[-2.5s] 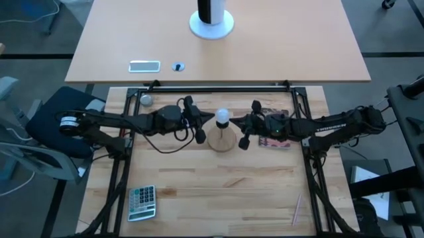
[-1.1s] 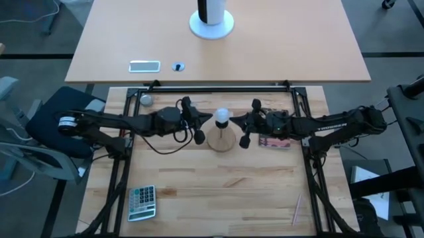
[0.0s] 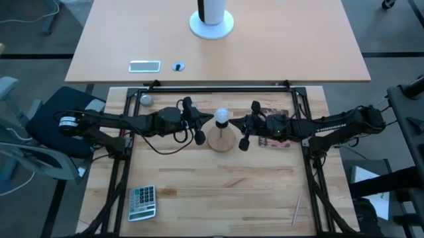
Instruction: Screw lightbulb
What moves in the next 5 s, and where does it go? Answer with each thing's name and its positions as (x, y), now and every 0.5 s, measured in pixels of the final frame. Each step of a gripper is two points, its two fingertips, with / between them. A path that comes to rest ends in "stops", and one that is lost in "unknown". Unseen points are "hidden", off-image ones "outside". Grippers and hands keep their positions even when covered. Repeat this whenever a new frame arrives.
robot's left gripper: (213, 115)/(213, 115) (214, 121)/(214, 121) (215, 119)/(215, 119) (212, 118)/(212, 118) (215, 120)/(215, 120) (213, 117)/(213, 117) (212, 118)/(212, 118) (213, 118)/(213, 118) (212, 115)/(212, 115) (210, 106)/(210, 106) (213, 111)/(213, 111)
robot's right gripper: (229, 121)/(229, 121) (233, 113)/(233, 113) (231, 114)/(231, 114) (231, 115)/(231, 115) (228, 115)/(228, 115) (227, 119)/(227, 119) (231, 116)/(231, 116) (229, 115)/(229, 115) (228, 119)/(228, 119) stops

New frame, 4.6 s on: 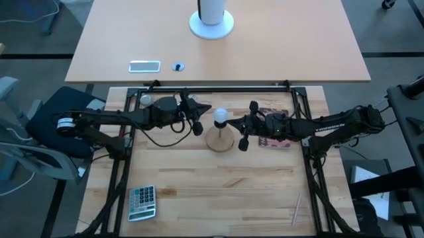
robot's left gripper: (211, 107)/(211, 107) (214, 112)/(214, 112) (214, 119)/(214, 119) (211, 109)/(211, 109) (214, 113)/(214, 113) (211, 119)/(211, 119) (213, 114)/(213, 114) (214, 121)/(214, 121) (210, 110)/(210, 110) (214, 116)/(214, 116) (214, 118)/(214, 118)

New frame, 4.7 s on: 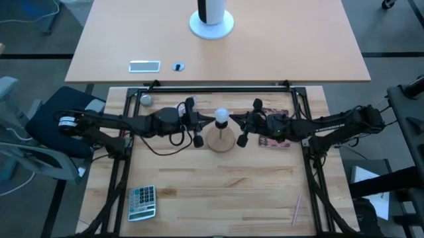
robot's left gripper: (215, 119)/(215, 119) (213, 111)/(213, 111) (216, 115)/(216, 115) (216, 116)/(216, 116) (217, 114)/(217, 114) (217, 117)/(217, 117) (216, 110)/(216, 110) (218, 120)/(218, 120) (215, 111)/(215, 111) (218, 119)/(218, 119) (217, 117)/(217, 117)

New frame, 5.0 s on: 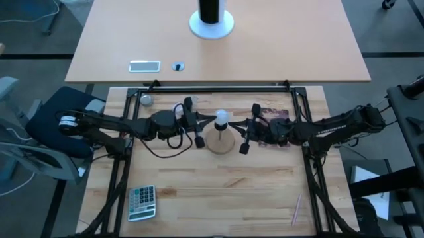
robot's left gripper: (217, 117)/(217, 117) (217, 115)/(217, 115) (217, 118)/(217, 118) (215, 113)/(215, 113) (217, 116)/(217, 116) (215, 114)/(215, 114) (215, 113)/(215, 113) (216, 116)/(216, 116) (212, 109)/(212, 109) (216, 113)/(216, 113) (215, 117)/(215, 117)

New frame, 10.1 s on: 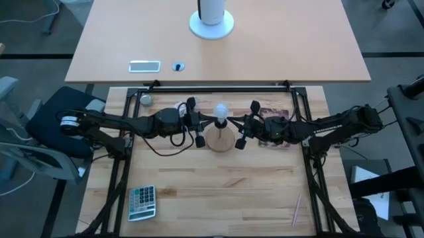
white lightbulb: (221, 113) (221, 113) (221, 113) (221, 113) (221, 113) (219, 113) (218, 112) (217, 111) (224, 112) (234, 112) (238, 118)
robot's left gripper: (217, 119)/(217, 119) (215, 117)/(215, 117) (212, 117)/(212, 117) (213, 117)/(213, 117) (214, 118)/(214, 118) (214, 119)/(214, 119) (214, 119)/(214, 119) (214, 118)/(214, 118) (214, 118)/(214, 118) (212, 119)/(212, 119) (204, 124)/(204, 124)
robot's right gripper: (227, 118)/(227, 118) (230, 117)/(230, 117) (231, 117)/(232, 115) (225, 120)/(229, 111) (221, 121)/(224, 112) (216, 120)/(220, 111) (217, 118)/(219, 112) (217, 117)/(219, 112) (218, 117)/(220, 111) (235, 113)/(238, 108) (243, 127)/(247, 123)

